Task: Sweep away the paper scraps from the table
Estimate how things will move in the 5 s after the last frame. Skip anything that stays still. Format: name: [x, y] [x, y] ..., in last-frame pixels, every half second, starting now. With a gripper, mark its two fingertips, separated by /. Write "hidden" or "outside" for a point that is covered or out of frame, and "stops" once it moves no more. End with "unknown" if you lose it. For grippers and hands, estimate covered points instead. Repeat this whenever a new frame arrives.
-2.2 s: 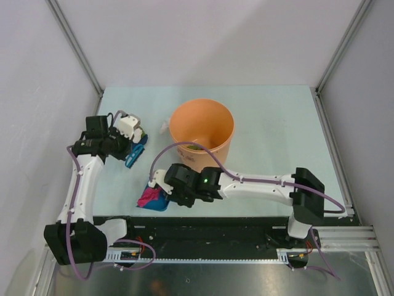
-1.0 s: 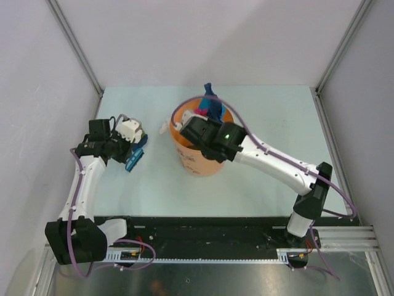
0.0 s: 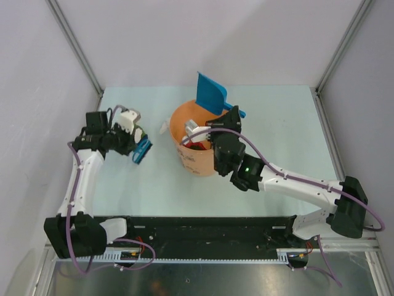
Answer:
blue dustpan: [214, 96] [220, 96] [224, 99] [220, 103] [193, 112] [161, 160] [162, 190] [164, 182] [162, 181] [153, 200] [159, 155]
blue hand brush: [141, 149] [170, 114] [163, 118] [150, 133] [140, 148] [130, 151] [130, 156] [142, 169] [140, 166] [129, 148] [130, 145]
white paper scrap: [165, 126] [165, 126] [162, 128] [155, 137] [146, 153] [142, 160] [144, 159] hidden [152, 177] [146, 198] [153, 150]
robot's left gripper: [136, 146]/[137, 147] [166, 109]/[166, 109] [166, 107]/[166, 107] [141, 127]/[141, 127] [132, 148]/[132, 148] [122, 145]/[123, 145] [124, 151]/[124, 152] [139, 159]/[140, 159] [137, 160]/[137, 160] [124, 143]/[124, 143] [126, 138]/[126, 138]
robot's right gripper: [235, 107]/[235, 107] [241, 112]/[241, 111] [247, 118]/[247, 118] [242, 121]/[243, 121] [226, 128]/[227, 127] [183, 168]/[183, 167] [186, 198]/[186, 198] [184, 186]/[184, 185] [182, 187]/[182, 186] [178, 199]/[178, 198] [183, 166]/[184, 165]

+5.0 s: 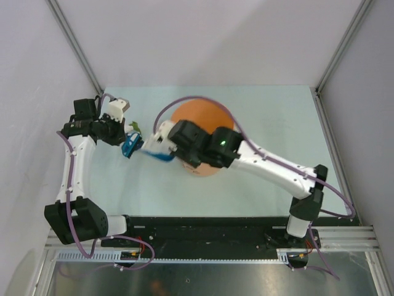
blue dustpan: [160, 150] [212, 113] [208, 104] [199, 100] [186, 112] [170, 142] [166, 171] [163, 192] [158, 189] [158, 191] [164, 194]
blue hand brush: [130, 145] [130, 148] [131, 149] [131, 139] [132, 132] [133, 142] [131, 155] [130, 170] [136, 178] [132, 170] [131, 172]
white paper scrap: [154, 144] [203, 120] hidden hidden hidden hidden hidden [197, 146] stops
white paper scrap: [135, 137] [135, 137] [135, 137] [135, 138] [137, 142] [139, 152] [139, 167] [139, 180] [148, 187] [151, 181] [152, 181]
green paper scrap: [136, 129] [136, 129] [136, 129] [136, 130] [137, 130] hidden hidden [141, 161] [145, 163] [143, 166] [143, 167]
dark blue paper scrap: [134, 143] [134, 143] [134, 143] [133, 144] [132, 145] [131, 151] [131, 166] [131, 178] [133, 182] [132, 181] [132, 179]
robot's left gripper: [126, 138]/[126, 138] [126, 142]/[127, 142] [127, 145]/[127, 145] [131, 130]/[132, 130] [134, 116]/[134, 116] [136, 142]/[136, 142] [131, 159]/[131, 159] [129, 166]/[130, 166] [139, 169]/[139, 170] [131, 157]/[131, 157] [129, 170]/[129, 170]
robot's right gripper: [189, 156]/[189, 156] [231, 127]/[231, 126] [235, 113]/[234, 113] [225, 109]/[226, 108] [212, 128]/[213, 127] [183, 168]/[183, 168] [182, 203]/[182, 203] [184, 196]/[184, 195] [175, 193]/[175, 193] [180, 197]/[180, 197] [189, 195]/[189, 194]

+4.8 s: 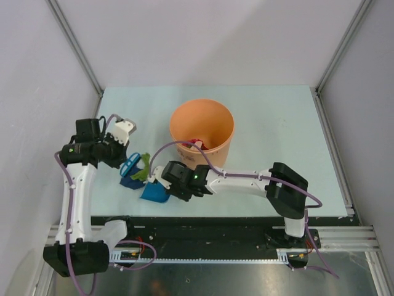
blue dustpan: [158, 191] [171, 197] [165, 194] [159, 191] [167, 173] [190, 136] [212, 105] [209, 101] [176, 109] [144, 163] [156, 185]
blue hand brush: [129, 165] [134, 181] [135, 175] [136, 170] [132, 166] [129, 167] [126, 168] [126, 168] [125, 168] [122, 168] [118, 169]
white paper scrap: [152, 178] [152, 186] [156, 189] [161, 193] [173, 180] [195, 144] [214, 112] hidden hidden hidden hidden
robot's left gripper: [126, 159]/[126, 159] [131, 175]/[131, 175] [142, 176]/[142, 176] [141, 173]/[142, 173] [123, 158]/[124, 158] [124, 161]/[124, 161] [122, 161]/[123, 161] [122, 162]/[123, 162] [123, 162]/[124, 162] [120, 160]/[120, 160] [115, 162]/[115, 162]
robot's right gripper: [181, 195]/[181, 194] [196, 199]/[196, 198] [190, 196]/[191, 195] [184, 191]/[184, 191] [186, 199]/[187, 199] [199, 156]/[199, 155] [232, 118]/[233, 118] [242, 106]/[242, 106] [199, 112]/[199, 111] [170, 176]/[170, 175] [181, 194]/[181, 194]

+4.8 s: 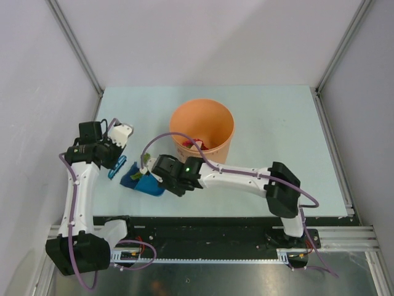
blue dustpan: [153, 183] [161, 187] [162, 189] [159, 187] [158, 185] [154, 168] [188, 115] [218, 112] [214, 100] [160, 139] [154, 183]
blue hand brush: [117, 167] [119, 173] [135, 177] [139, 179] [121, 168] [116, 166] [115, 166] [115, 166] [119, 165] [114, 135] hidden
green paper scrap: [142, 168] [142, 168] [147, 166] hidden [154, 167] [150, 154] [184, 101] [187, 123] [188, 139] stops
dark blue paper scrap: [132, 178] [132, 178] [144, 182] [155, 187] [157, 185] [155, 169] [188, 120] [200, 129] hidden hidden [201, 144]
robot's left gripper: [116, 161]/[116, 161] [117, 164]/[117, 164] [139, 170]/[139, 170] [136, 168]/[136, 168] [119, 162]/[119, 162] [114, 160]/[115, 160] [114, 160]/[114, 160] [114, 160]/[115, 160] [116, 160]/[117, 160] [116, 132]/[116, 132] [120, 116]/[120, 116]
robot's right gripper: [177, 190]/[177, 189] [182, 192]/[182, 191] [182, 193]/[182, 192] [182, 192]/[182, 192] [180, 191]/[181, 191] [181, 177]/[181, 177] [219, 130]/[220, 129] [243, 119]/[243, 119] [244, 106]/[244, 106] [187, 139]/[187, 139] [179, 192]/[179, 191]

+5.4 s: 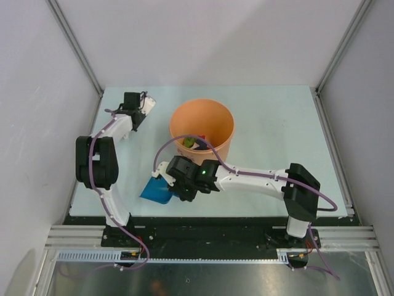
blue dustpan: [160, 190] [164, 190] [167, 191] [165, 190] [162, 189] [157, 190] [180, 148] [203, 109] [206, 115] [161, 119] [138, 182]
blue hand brush: hidden hidden [135, 150] [132, 152] [130, 157] [126, 161] [125, 162] [125, 163] [127, 162] [126, 154] [114, 142]
white paper scrap: [125, 132] [132, 144] [139, 155] hidden hidden [158, 192] [175, 151] [191, 113] hidden hidden hidden
robot's left gripper: [130, 125]/[130, 125] [138, 150]/[139, 150] [137, 152]/[137, 152] [131, 145]/[131, 145] [145, 162]/[145, 162] [125, 154]/[125, 154] [122, 154]/[123, 154] [125, 156]/[125, 156] [126, 157]/[126, 157] [126, 153]/[126, 154] [110, 137]/[110, 137]
robot's right gripper: [183, 197]/[183, 196] [189, 195]/[189, 195] [189, 197]/[190, 197] [184, 192]/[185, 191] [179, 186]/[179, 186] [180, 194]/[181, 194] [182, 182]/[183, 182] [226, 126]/[226, 126] [236, 115]/[236, 115] [203, 111]/[203, 111] [169, 198]/[169, 197]

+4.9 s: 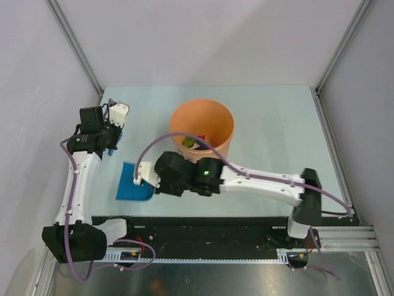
blue dustpan: [137, 184] [139, 173] [141, 163] [143, 161] stops
blue hand brush: [114, 142] [112, 142] [110, 142] hidden hidden hidden hidden [145, 160] stops
dark blue paper scrap: [201, 144] [201, 144] [201, 144] hidden hidden hidden hidden hidden [209, 144] stops
orange bucket: [202, 136] [202, 136] [202, 136] [204, 135] [207, 135] stops
robot's left gripper: [114, 139]/[114, 139] [107, 135]/[107, 135] [108, 135]/[108, 136] [119, 137]/[119, 138] [136, 141]/[136, 141] [145, 153]/[145, 153] [144, 153]/[157, 169] [153, 144]/[164, 164] [137, 128]/[151, 139] [112, 137]/[132, 139] [119, 143]/[140, 143]
robot's right gripper: [165, 186]/[166, 185] [164, 195]/[165, 194] [157, 173]/[159, 171] [146, 193]/[158, 174] [183, 210]/[189, 184] [196, 192]/[207, 168] [196, 191]/[208, 168] [191, 183]/[200, 163] [243, 102]/[263, 101] [289, 119]/[311, 127] [273, 150]/[294, 153]

